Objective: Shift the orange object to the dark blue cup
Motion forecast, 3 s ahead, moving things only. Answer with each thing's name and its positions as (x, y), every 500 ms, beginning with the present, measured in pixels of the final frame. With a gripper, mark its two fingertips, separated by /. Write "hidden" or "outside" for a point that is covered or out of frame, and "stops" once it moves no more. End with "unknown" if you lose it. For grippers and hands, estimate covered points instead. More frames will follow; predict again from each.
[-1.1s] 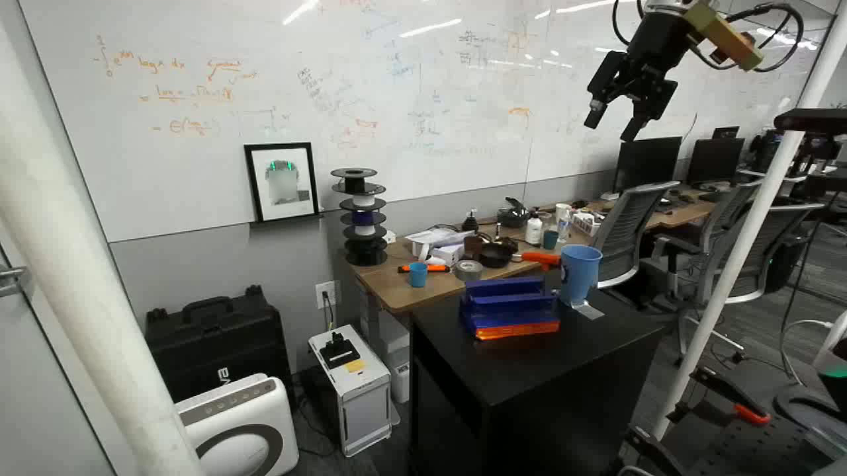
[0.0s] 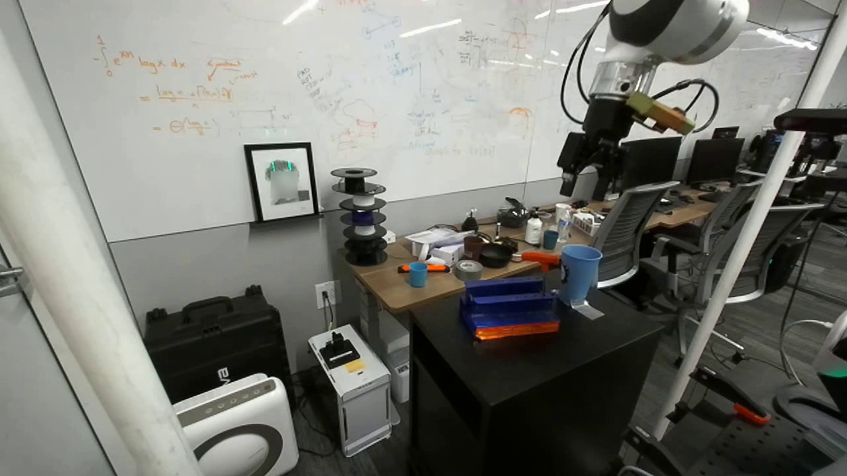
orange T-handle hex key: (544, 264) (544, 264) (544, 264) (543, 263) (540, 248) (555, 204) (584, 173)
gripper: (596, 203)/(567, 199) (572, 248)/(549, 253) (565, 259)/(552, 268) (554, 266)/(551, 269) (549, 253)/(546, 255) (562, 200)/(559, 202) (609, 176)/(604, 178)

